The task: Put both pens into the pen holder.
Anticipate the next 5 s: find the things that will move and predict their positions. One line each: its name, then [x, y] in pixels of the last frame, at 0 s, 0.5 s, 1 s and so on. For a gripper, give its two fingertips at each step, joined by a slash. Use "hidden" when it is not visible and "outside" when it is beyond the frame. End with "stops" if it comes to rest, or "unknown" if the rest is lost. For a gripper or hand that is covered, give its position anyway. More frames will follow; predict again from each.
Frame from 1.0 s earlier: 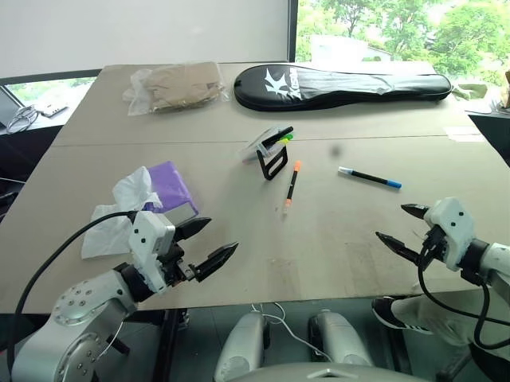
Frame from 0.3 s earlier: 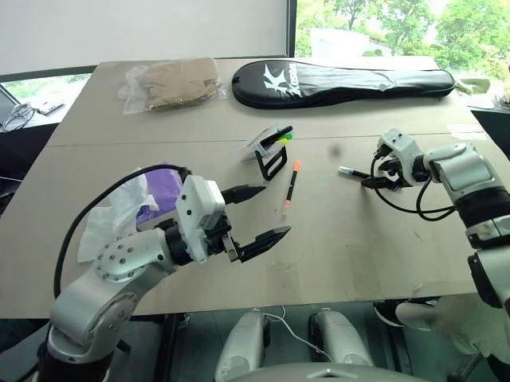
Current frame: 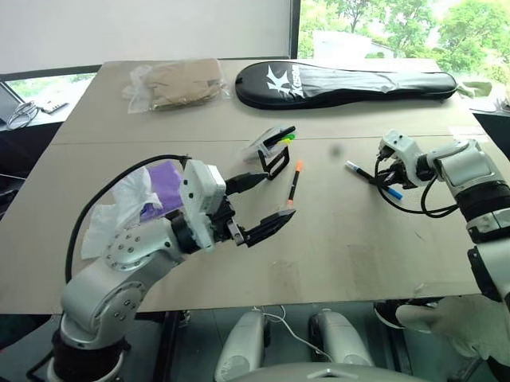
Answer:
black pen with blue cap: [374, 180] [297, 206] [282, 203] [292, 98] [296, 129] hidden hidden [278, 142] stops
black pen with orange cap: [293, 187] [293, 187] [293, 187] [293, 187] [293, 187] [294, 187] [296, 187] [298, 187] [288, 199] [272, 214] [269, 213]
left gripper: [269, 174]/[296, 210] [284, 186]/[299, 188] [287, 183]/[292, 185] [307, 77]/[310, 92] [301, 107]/[313, 119] [282, 116]/[307, 136] [285, 145]/[304, 165] [288, 174]/[302, 193] [280, 187]/[289, 203] [268, 201]/[273, 218] [278, 199]/[282, 215]
right gripper: [375, 175]/[370, 181] [296, 205]/[293, 212] [297, 196]/[290, 208] [372, 177]/[353, 212] [381, 169]/[358, 206] [379, 168]/[356, 207] [380, 177]/[356, 213] [382, 185]/[356, 220] [374, 195]/[352, 235] [364, 209]/[349, 254] [353, 216]/[341, 265]

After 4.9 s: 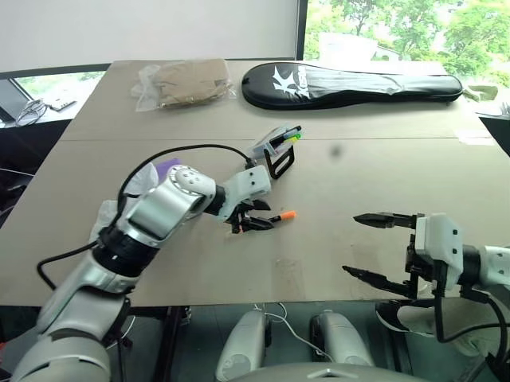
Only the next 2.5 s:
black pen with orange cap: [262, 223] [297, 173] [328, 68] [308, 120] [292, 131] [262, 150]
left gripper: [271, 209]/[275, 226] [305, 160]/[308, 169] [338, 47]/[342, 52] [328, 103]/[331, 111] [308, 110]/[315, 123] [260, 152]/[272, 168]
right gripper: [353, 217]/[342, 267] [352, 211]/[337, 257] [380, 146]/[348, 186] [389, 148]/[355, 185] [386, 154]/[355, 192] [387, 160]/[358, 197]

